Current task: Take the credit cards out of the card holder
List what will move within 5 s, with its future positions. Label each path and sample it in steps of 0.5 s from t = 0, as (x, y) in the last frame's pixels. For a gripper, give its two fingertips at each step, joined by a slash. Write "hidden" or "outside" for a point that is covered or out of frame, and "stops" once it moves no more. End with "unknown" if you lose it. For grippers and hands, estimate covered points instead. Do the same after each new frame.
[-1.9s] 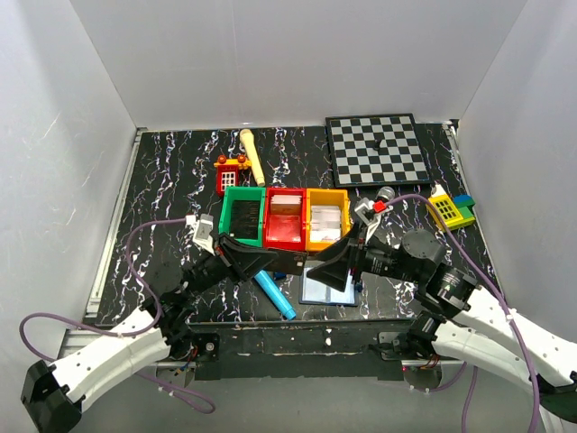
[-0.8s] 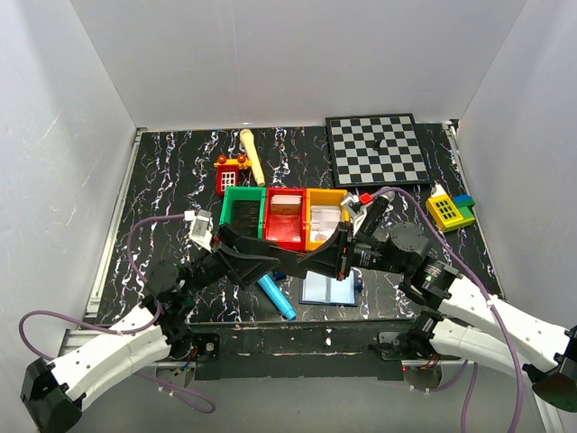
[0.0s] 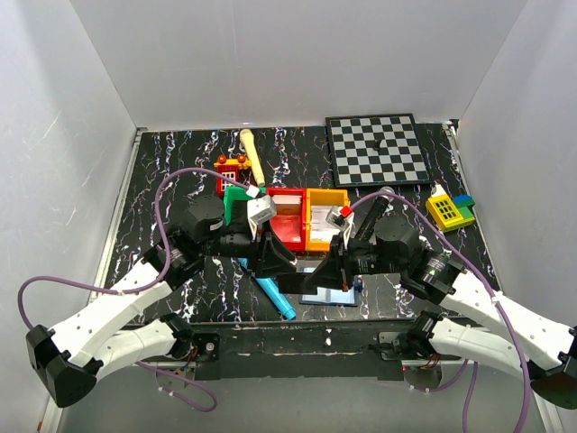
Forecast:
black credit card: (297, 283) (297, 283) (297, 284) (291, 279) (275, 266) (259, 253) (251, 234) (245, 214) (244, 217) (244, 221) (246, 223)
robot's left gripper: (295, 260)/(296, 269) (297, 271)/(298, 278) (299, 274)/(299, 276) (299, 277)/(299, 277) (274, 245)/(274, 245) (261, 242)/(261, 242) (251, 231)/(251, 231) (244, 210)/(244, 210) (241, 213)/(241, 213) (246, 223)/(246, 223) (249, 228)/(249, 228)
robot's right gripper: (306, 281)/(306, 281) (305, 281)/(305, 281) (305, 282)/(305, 282) (303, 286)/(306, 277) (323, 272)/(337, 255) (330, 270)/(344, 256) (329, 275)/(343, 262) (334, 281)/(346, 267) (333, 286)/(346, 272) stops

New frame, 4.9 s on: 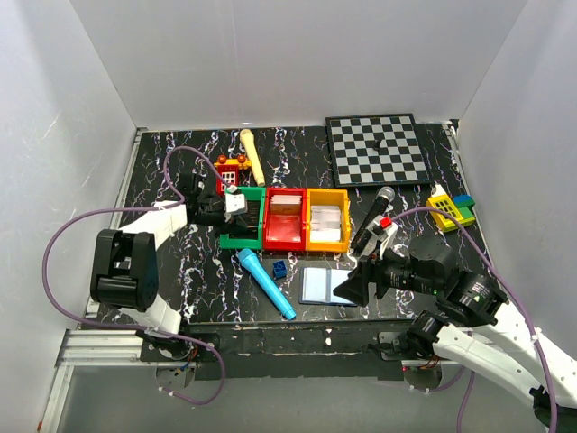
robot's left gripper: (249, 228)/(249, 228) (250, 227)/(250, 227) (249, 228)/(249, 228) (247, 228)/(247, 228) (248, 230)/(248, 230) (247, 227)/(247, 228) (247, 226)/(247, 226) (250, 224)/(250, 224) (248, 222)/(248, 222) (249, 218)/(249, 218) (248, 215)/(248, 215)

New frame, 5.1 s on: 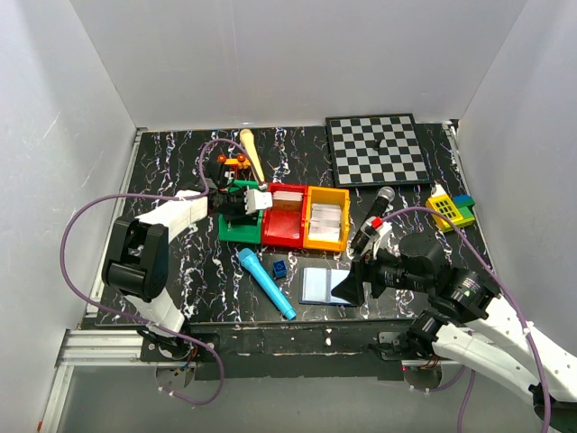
robot's left gripper: (248, 214)/(248, 214) (248, 212)/(248, 213) (245, 210)/(246, 212) (246, 190)/(247, 194) (248, 197)/(277, 208) (253, 236)/(278, 233) (260, 240)/(284, 239) (281, 257)/(303, 260) (307, 277)/(324, 280) (317, 278)/(334, 283) (321, 282)/(337, 288)
robot's right gripper: (331, 291)/(348, 276) (332, 292)/(348, 277) (332, 292)/(348, 277) (332, 286)/(353, 273) (350, 273)/(379, 274) (350, 284)/(376, 283) (359, 285)/(366, 285) (354, 274)/(354, 274) (349, 286)/(350, 286) stops

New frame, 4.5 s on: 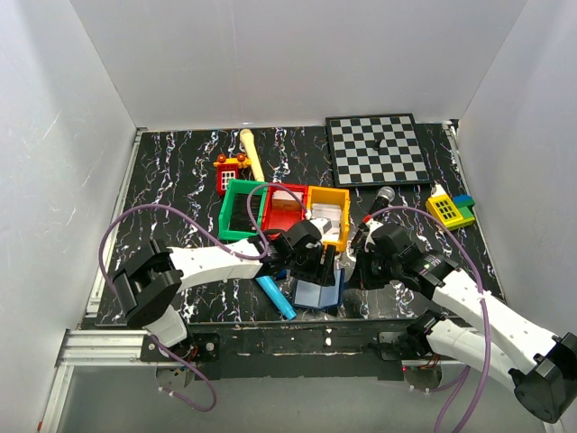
robot's left gripper: (318, 278)/(334, 283) (321, 282)/(337, 288) (325, 283)/(340, 289) (322, 282)/(336, 288) (316, 278)/(334, 284) (307, 279)/(327, 286) (309, 279)/(330, 286) (307, 275)/(332, 283) (302, 274)/(327, 279) (317, 283)/(339, 289) (326, 289)/(346, 303)

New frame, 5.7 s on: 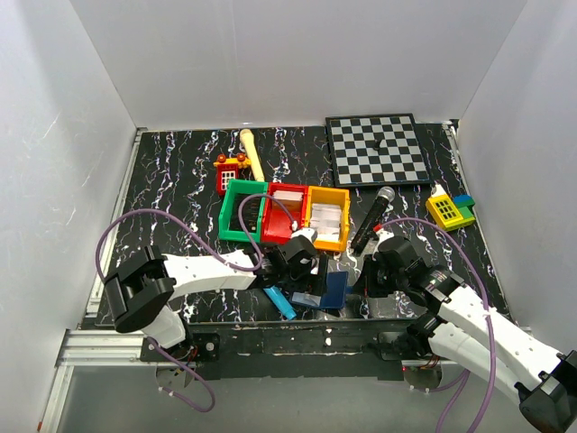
robot's left gripper: (300, 285)/(326, 290) (303, 286)/(329, 292) (314, 289)/(337, 297) (328, 294)/(349, 305) (341, 293)/(360, 310) (308, 283)/(332, 290) (302, 283)/(327, 288) (302, 284)/(328, 289) (313, 286)/(337, 293) (318, 290)/(341, 299) (311, 283)/(335, 291)
robot's right gripper: (354, 289)/(354, 289) (354, 289)/(354, 289) (353, 289)/(354, 289) (354, 291)/(354, 291) (354, 291)/(354, 291) (354, 291)/(354, 291) (354, 291)/(354, 291) (354, 291)/(354, 291) (354, 291)/(355, 291) (355, 291)/(355, 291) (359, 285)/(365, 285)

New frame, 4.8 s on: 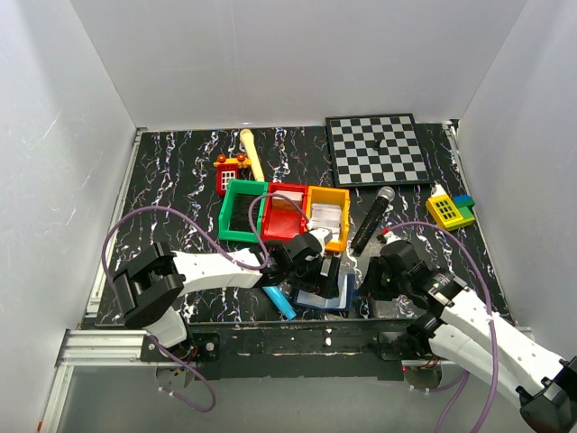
blue card holder: (325, 291) (325, 291) (326, 291) (327, 291) (335, 289) (341, 287) stops
robot's left gripper: (314, 286)/(338, 294) (303, 276)/(322, 280) (306, 287)/(310, 288) (314, 287)/(315, 287) (311, 289)/(312, 289) (318, 284)/(319, 284) (328, 289)/(329, 289) (322, 292)/(323, 292) stops
robot's right gripper: (358, 291)/(362, 291) (342, 274)/(346, 274) (332, 292)/(339, 293) (337, 294)/(343, 297) (347, 285)/(354, 288) (348, 276)/(357, 279) (336, 279)/(342, 281) (336, 285)/(343, 287) (337, 285)/(345, 287) (336, 286)/(341, 287) (338, 287)/(340, 288)

